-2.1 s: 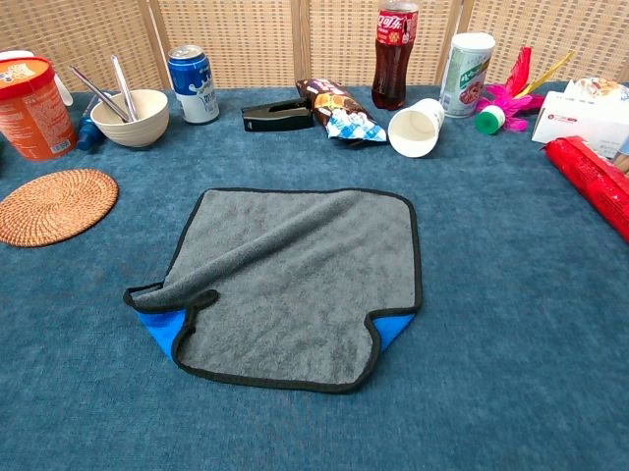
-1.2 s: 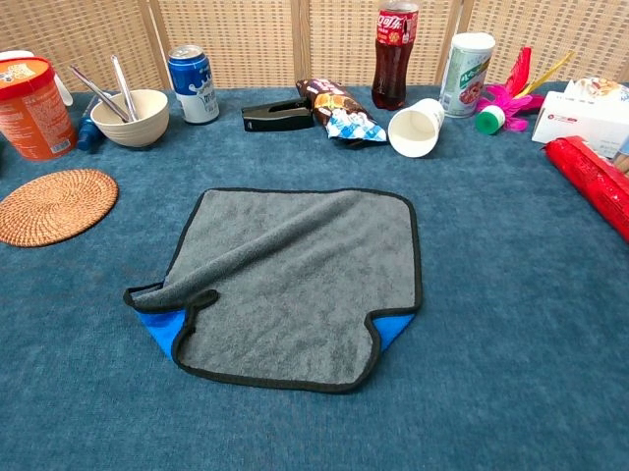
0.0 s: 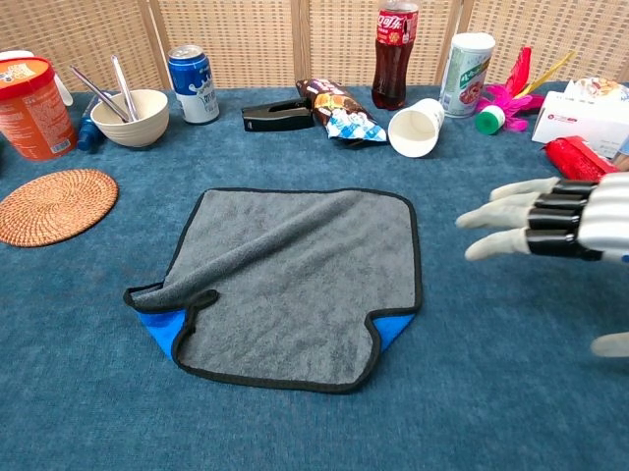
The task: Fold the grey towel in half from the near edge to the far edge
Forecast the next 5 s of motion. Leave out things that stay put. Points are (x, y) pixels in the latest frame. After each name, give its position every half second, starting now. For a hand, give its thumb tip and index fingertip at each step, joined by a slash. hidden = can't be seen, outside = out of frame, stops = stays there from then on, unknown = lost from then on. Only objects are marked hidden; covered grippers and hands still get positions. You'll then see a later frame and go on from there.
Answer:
right robot hand: (594, 346)/(467, 255) (539, 379)/(410, 301) (478, 371)/(359, 303) (451, 375)/(336, 312) (436, 373)/(330, 320) (424, 376)/(339, 335) (407, 377)/(351, 348) (391, 367)/(361, 348) (390, 367)/(385, 351) (401, 372)/(409, 354) (409, 371)/(419, 353)

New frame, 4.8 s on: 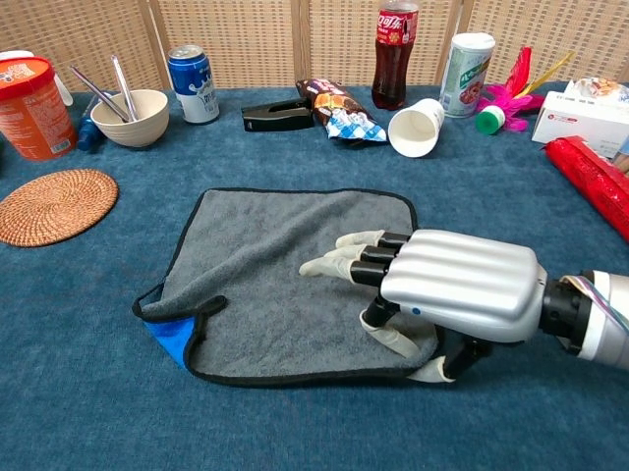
left robot hand: outside outside outside (22, 312)/(96, 211) (86, 320)/(152, 243) (112, 336)/(176, 263) (133, 343)/(196, 274) (149, 350)/(207, 288) (163, 357)/(216, 301) (170, 359)/(216, 311) (178, 358)/(213, 317)
right robot hand: (407, 374)/(417, 355) (412, 368)/(423, 349) (412, 358)/(424, 339) (412, 347)/(424, 327) (418, 339)/(429, 320) (422, 338)/(432, 318) (423, 338)/(433, 320) (426, 338)/(436, 318) (430, 337)/(440, 318) stops

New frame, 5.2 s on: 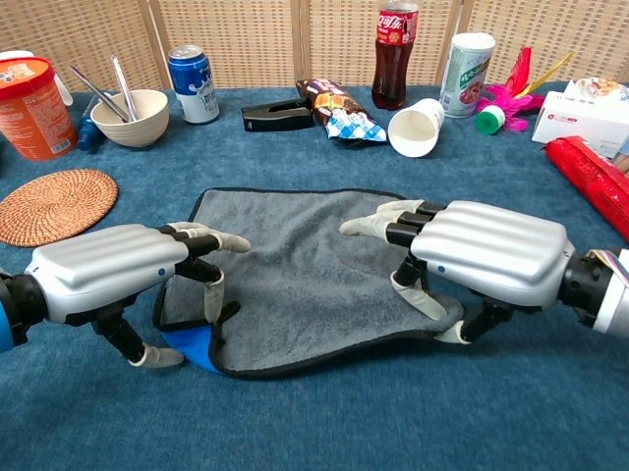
grey and blue towel: (298, 275) (299, 274) (300, 272) (300, 269) (301, 264) (299, 257) (295, 251) (293, 248) (291, 244) (288, 238) (284, 230)
left robot hand: (181, 358)/(211, 320) (185, 349)/(196, 327) (188, 340)/(189, 328) (184, 335)/(167, 325) (175, 318)/(155, 309) (168, 294)/(145, 287) (160, 274)/(136, 266) (159, 254)/(132, 248) (159, 235)/(134, 230) (154, 216)/(128, 210) (153, 195)/(126, 189)
right robot hand: (434, 337)/(444, 317) (437, 335)/(447, 315) (440, 336)/(450, 315) (440, 336)/(451, 316) (431, 332)/(448, 312) (410, 312)/(439, 297) (398, 295)/(426, 284) (389, 269)/(419, 264) (384, 251)/(413, 246) (384, 240)/(412, 233) (380, 227)/(408, 220)

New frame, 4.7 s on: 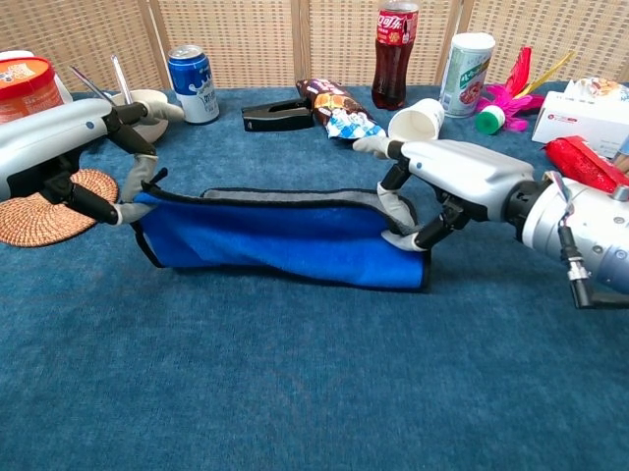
grey and blue towel: (286, 235) (283, 227) (287, 219) (296, 215) (300, 213) (303, 209) (306, 210) (306, 208) (305, 205) (298, 204) (292, 206)
left robot hand: (152, 207)/(125, 201) (153, 187)/(126, 182) (162, 176)/(139, 168) (177, 176)/(153, 168) (181, 171)/(159, 163) (190, 163)/(170, 156) (198, 168)/(179, 160) (204, 167)/(186, 159) (206, 161)/(187, 154) (204, 155)/(185, 147) (200, 153)/(193, 118)
right robot hand: (383, 235)/(411, 226) (378, 222)/(407, 217) (385, 210)/(410, 204) (400, 196)/(423, 188) (405, 196)/(429, 188) (408, 196)/(430, 188) (409, 198)/(430, 190) (406, 196)/(427, 188) (403, 191)/(424, 184) (404, 198)/(407, 163) (405, 206)/(391, 144)

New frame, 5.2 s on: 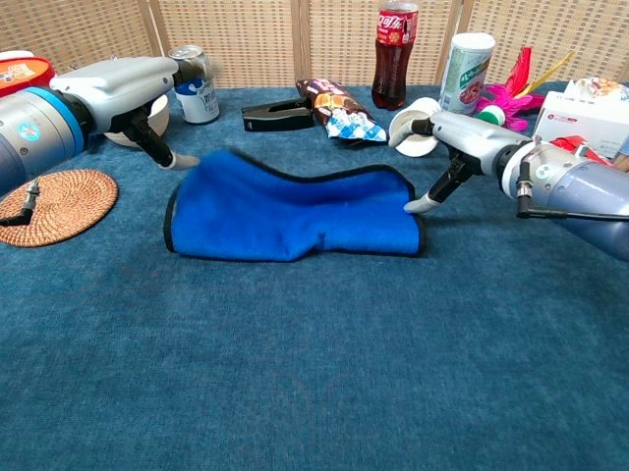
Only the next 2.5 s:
left robot hand: (198, 161)/(214, 73) (198, 161)/(224, 63) (167, 167)/(200, 58) (99, 159)/(130, 38) outside outside
right robot hand: (405, 208)/(391, 144) (408, 207)/(394, 141) (426, 192)/(407, 120) (473, 157)/(449, 78) (576, 122)/(552, 33) outside

